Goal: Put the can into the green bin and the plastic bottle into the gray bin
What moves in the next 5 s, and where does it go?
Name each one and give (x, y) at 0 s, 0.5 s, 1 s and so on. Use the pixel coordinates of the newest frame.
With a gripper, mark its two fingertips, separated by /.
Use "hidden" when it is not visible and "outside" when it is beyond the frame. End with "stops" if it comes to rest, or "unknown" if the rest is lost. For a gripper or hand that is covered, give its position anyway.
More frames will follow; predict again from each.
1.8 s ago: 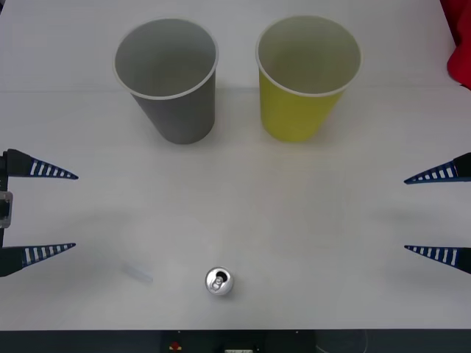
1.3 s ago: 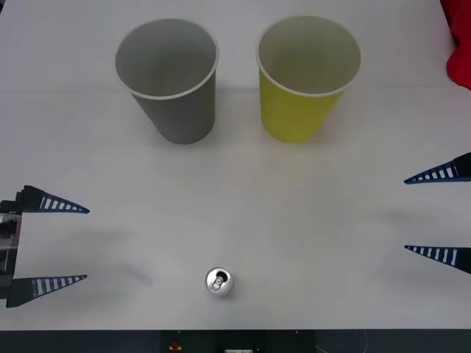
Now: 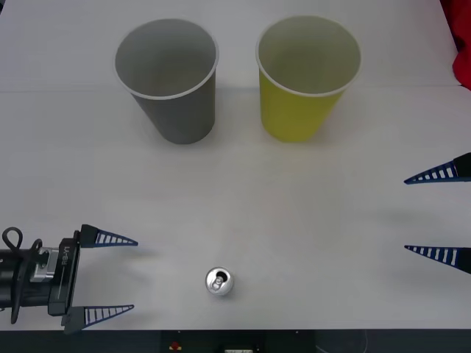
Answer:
silver and black drink can: (219, 282) (219, 282) (219, 282) (219, 282) (219, 280) (219, 277) (218, 273) (213, 261) (212, 244) (218, 217) (224, 180)
robot's left gripper: (134, 302)/(137, 244) (165, 303)/(167, 247) (196, 307)/(197, 251) (223, 306)/(223, 251) (227, 300)/(227, 254) (227, 280)/(227, 274) (227, 274)/(227, 273) (218, 266)/(218, 265) (226, 244)/(225, 243) (223, 219)/(223, 218) (233, 185)/(232, 185)

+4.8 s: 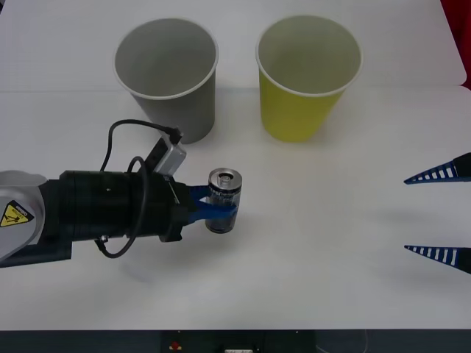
silver and black drink can: (223, 201) (226, 149) (260, 85) (279, 63) (296, 47) (313, 32) (297, 77) (286, 92) hidden hidden hidden
robot's left gripper: (232, 202)/(232, 201) (234, 153)/(233, 152) (271, 86)/(270, 86) (298, 42)/(297, 41) (320, 28)/(320, 27) (326, 33)/(320, 28) (347, 44)/(311, 17) (321, 74)/(289, 37) (269, 131)/(243, 85) (207, 186)/(189, 134) (151, 225)/(143, 167)

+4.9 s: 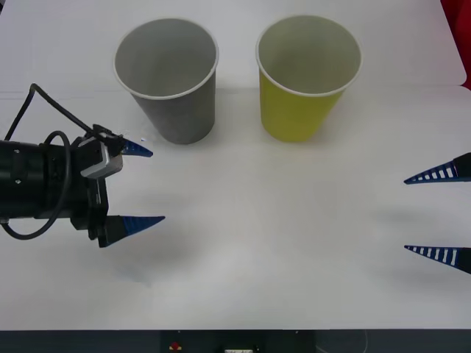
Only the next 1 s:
robot's left gripper: (163, 217)/(153, 159) (114, 246)/(112, 185) (101, 251)/(100, 191)

